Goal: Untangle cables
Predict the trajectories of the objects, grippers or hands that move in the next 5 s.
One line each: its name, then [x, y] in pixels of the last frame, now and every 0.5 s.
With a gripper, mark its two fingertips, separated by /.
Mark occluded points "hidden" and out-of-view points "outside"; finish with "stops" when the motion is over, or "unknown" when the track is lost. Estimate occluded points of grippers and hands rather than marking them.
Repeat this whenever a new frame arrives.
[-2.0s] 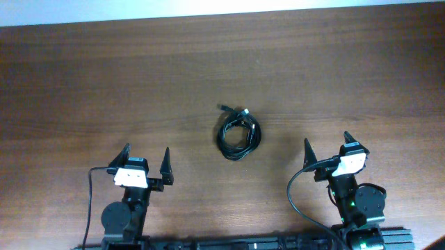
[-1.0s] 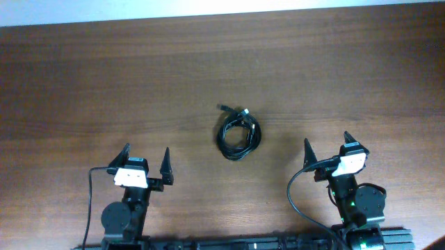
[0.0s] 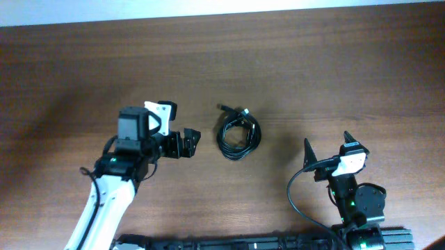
short black cable: [239, 135] [239, 135] [240, 147] [255, 137] [261, 141] [261, 150] [242, 151] [235, 150] [248, 142] [236, 110] [252, 109]
long black cable: [239, 135] [239, 135] [240, 147] [255, 137] [261, 141] [261, 150] [242, 151] [235, 150] [246, 142] [234, 108] [245, 106]
black cable: [239, 135] [239, 135] [240, 147] [255, 137] [261, 141] [261, 150] [242, 151] [235, 150] [246, 142] [235, 110] [245, 108]
robot's left gripper: [170, 131]/[199, 134] [201, 129]/[222, 132] [222, 138]/[222, 138] [250, 125]/[250, 125] [261, 128]/[261, 128] [252, 141]/[253, 141] [204, 147]/[231, 151] [221, 145]/[221, 145] [228, 131]/[228, 131] [205, 92]/[205, 92] [200, 89]/[200, 89]
robot's right gripper: [306, 139]/[342, 133] [306, 139]/[342, 133] [306, 140]/[342, 133] [283, 128]/[303, 124] [274, 124]/[279, 131] [280, 129]/[280, 129] [277, 124]/[295, 121] [253, 134]/[271, 123] [265, 137]/[266, 137] [280, 117]/[293, 118] [314, 138]/[314, 138]

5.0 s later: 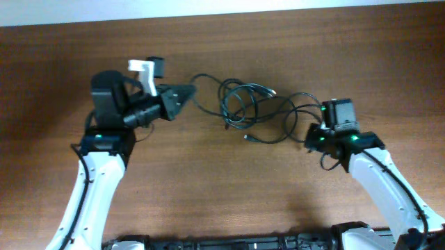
short black cable: [252, 109] [272, 121] [272, 117] [266, 101] [266, 96] [259, 99] [259, 115] [259, 119] [258, 119] [250, 122] [226, 120]
long black cable: [245, 106] [271, 117] [271, 113] [264, 97] [263, 93] [257, 97] [256, 110] [255, 114] [254, 115] [246, 117] [217, 113]
black cable: [245, 108] [268, 122] [269, 118] [263, 104] [261, 102] [257, 104] [255, 118] [253, 123] [253, 123] [245, 125] [218, 119]
robot's left gripper: [200, 89]/[200, 89] [206, 109]/[225, 109] [259, 117]/[268, 118] [252, 86]/[252, 86] [255, 89]/[255, 89] [264, 93]/[264, 93] [249, 111]/[249, 111] [243, 113]/[243, 113] [241, 111]/[241, 111] [241, 111]/[241, 111] [178, 112]/[178, 112]
robot's right gripper: [314, 138]/[314, 138] [298, 128]/[315, 132] [286, 140]/[312, 152] [285, 127]/[295, 141] [262, 106]/[268, 117] [261, 111]/[262, 112] [257, 125]/[266, 131] [256, 130]/[267, 137] [263, 134]/[275, 141] [257, 137]/[267, 142] [311, 118]/[311, 118]

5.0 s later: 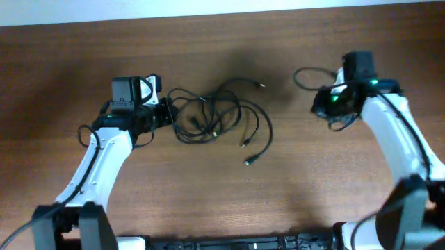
short black cable: [224, 119] [241, 111] [239, 122] [242, 116] [304, 94] [365, 72] [389, 87] [359, 115] stops
long black cable: [214, 112] [232, 102] [222, 113] [209, 117] [223, 106] [237, 95] [247, 87] [247, 87] [249, 83] [273, 76] [289, 98]
black cable: [216, 119] [229, 112] [222, 120] [211, 123] [220, 119] [229, 114] [235, 111] [235, 111] [237, 113] [253, 113] [251, 117]
robot's left gripper: [178, 110]/[178, 110] [225, 91]/[225, 91] [172, 80]/[181, 83] [144, 110]/[163, 107] [106, 129]/[126, 115] [128, 116]/[147, 105] [143, 112]/[164, 102] [143, 112]/[164, 102] [143, 116]/[164, 106] [182, 92]/[206, 87] [224, 101]/[248, 107]
robot's right gripper: [314, 110]/[315, 110] [261, 104]/[276, 105] [323, 95]/[323, 95] [262, 98]/[285, 94] [188, 148]/[189, 146] [257, 17]/[257, 17] [412, 42]/[419, 45] [277, 85]/[296, 90] [264, 75]/[264, 75] outside outside

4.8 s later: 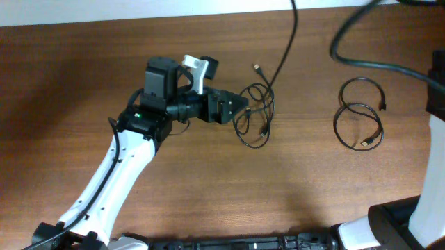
long black cable: [271, 80] [309, 118] [309, 122] [306, 111] [331, 112] [346, 113] stops
black cable: [254, 117] [246, 118] [246, 119] [245, 122] [251, 105] [255, 90] [256, 76] [252, 76] [245, 83] [239, 85] [221, 93]
robot's left gripper: [220, 95]/[242, 99] [217, 109]/[243, 112] [176, 100]/[204, 94] [163, 106]/[191, 97] [169, 104]/[196, 96] [167, 109]/[197, 102] [166, 110]/[197, 103] [166, 111]/[197, 104] [205, 85]/[221, 86] [215, 91]/[221, 91] [193, 82]/[193, 82]
robot's right gripper: outside [435, 37]/[442, 39] [271, 115]/[291, 110] [257, 114]/[257, 114] [392, 56]/[412, 61] [261, 89]/[281, 83] [268, 110]/[268, 110] [326, 24]/[327, 24] [283, 63]/[283, 63] [282, 64]/[282, 64] [331, 60]/[340, 60]

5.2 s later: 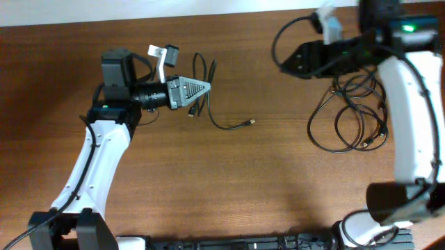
black cable: [211, 97] [234, 92] [238, 89] [350, 107] [372, 113] [380, 117] stops
robot's left gripper: [207, 86]/[207, 86] [233, 94]/[233, 94] [226, 91]/[230, 93] [167, 109]/[185, 107] [143, 116]/[176, 111] [116, 158]/[153, 149] [104, 165]/[144, 156] stops
robot's right gripper: [287, 67]/[300, 67] [238, 62]/[241, 64] [243, 77]/[243, 77] [395, 60]/[399, 61] [350, 66]/[376, 71] [292, 109]/[317, 106] [312, 136]/[352, 128] [323, 129]/[365, 126] [327, 127]/[367, 125] [310, 138]/[347, 132] [310, 138]/[346, 132]

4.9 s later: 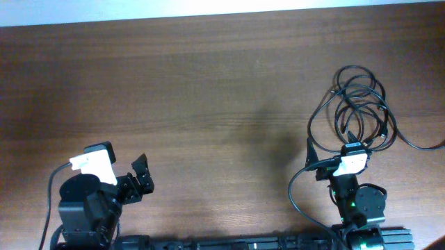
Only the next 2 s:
robot's left gripper: [104, 165]/[144, 156] [106, 166]/[144, 158] [119, 143]/[157, 143] [126, 145]/[164, 148] [127, 145]/[164, 148]

